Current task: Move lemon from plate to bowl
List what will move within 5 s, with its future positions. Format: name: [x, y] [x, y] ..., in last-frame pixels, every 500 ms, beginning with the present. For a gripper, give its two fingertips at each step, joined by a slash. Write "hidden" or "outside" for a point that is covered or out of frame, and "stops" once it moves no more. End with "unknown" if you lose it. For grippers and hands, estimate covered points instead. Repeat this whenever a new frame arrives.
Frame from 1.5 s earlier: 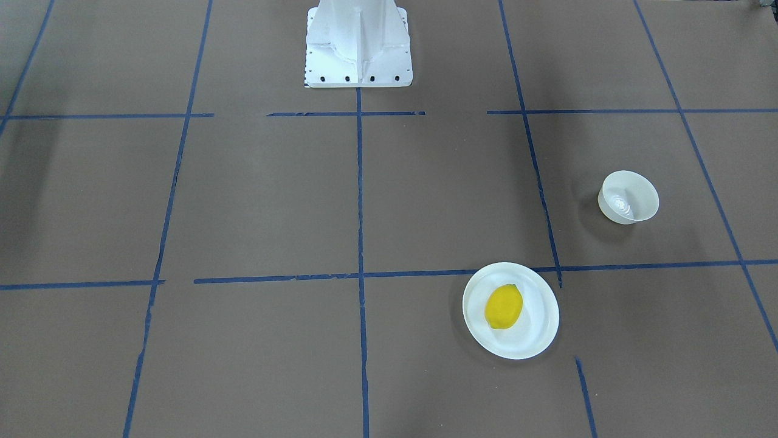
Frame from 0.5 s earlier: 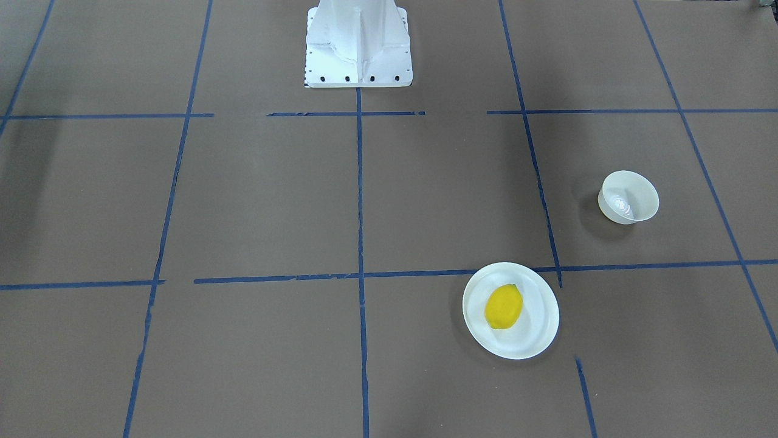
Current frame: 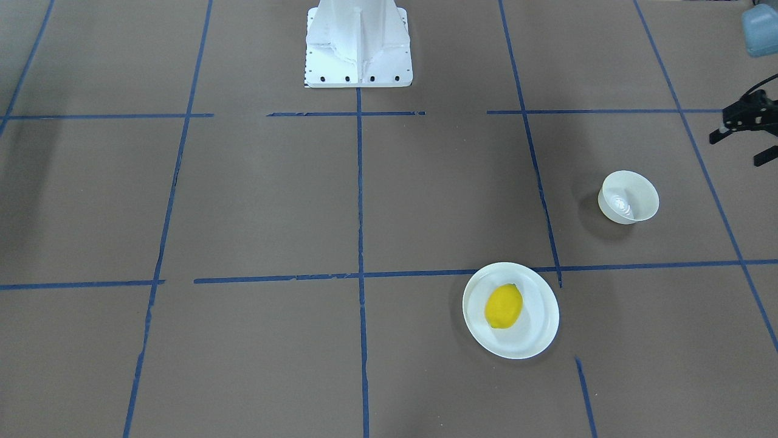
yellow lemon: [503, 307] [503, 307] [503, 307] [503, 307] [503, 307] [503, 307] [503, 307] [504, 308] [508, 304] [532, 268] [571, 235]
robot's left gripper: [754, 162]/[713, 141] [612, 218]/[569, 189] [543, 281]/[501, 254] [525, 298]/[485, 273] [528, 305]/[487, 279] [534, 317]/[493, 292] [528, 317]/[487, 293] [524, 320]/[486, 297] [519, 320]/[490, 302] [529, 302]/[500, 284] [598, 229]/[568, 215]

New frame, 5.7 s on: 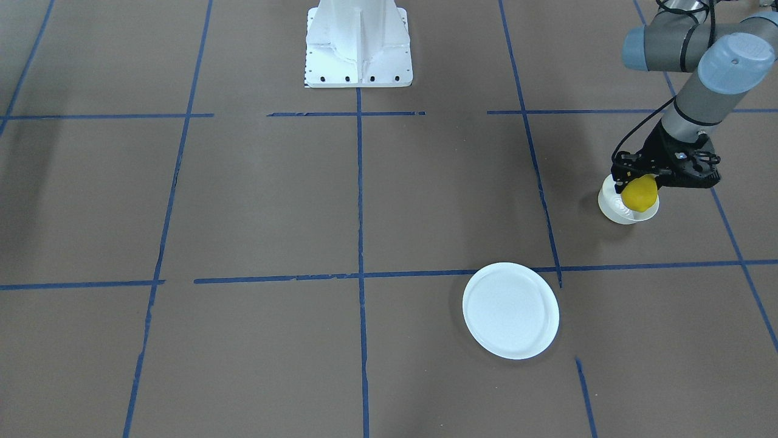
robot's left gripper: [647, 193]/[618, 192] [651, 195]/[622, 195] [658, 192]/[616, 191] [702, 178]/[658, 171] outside outside outside outside outside stops

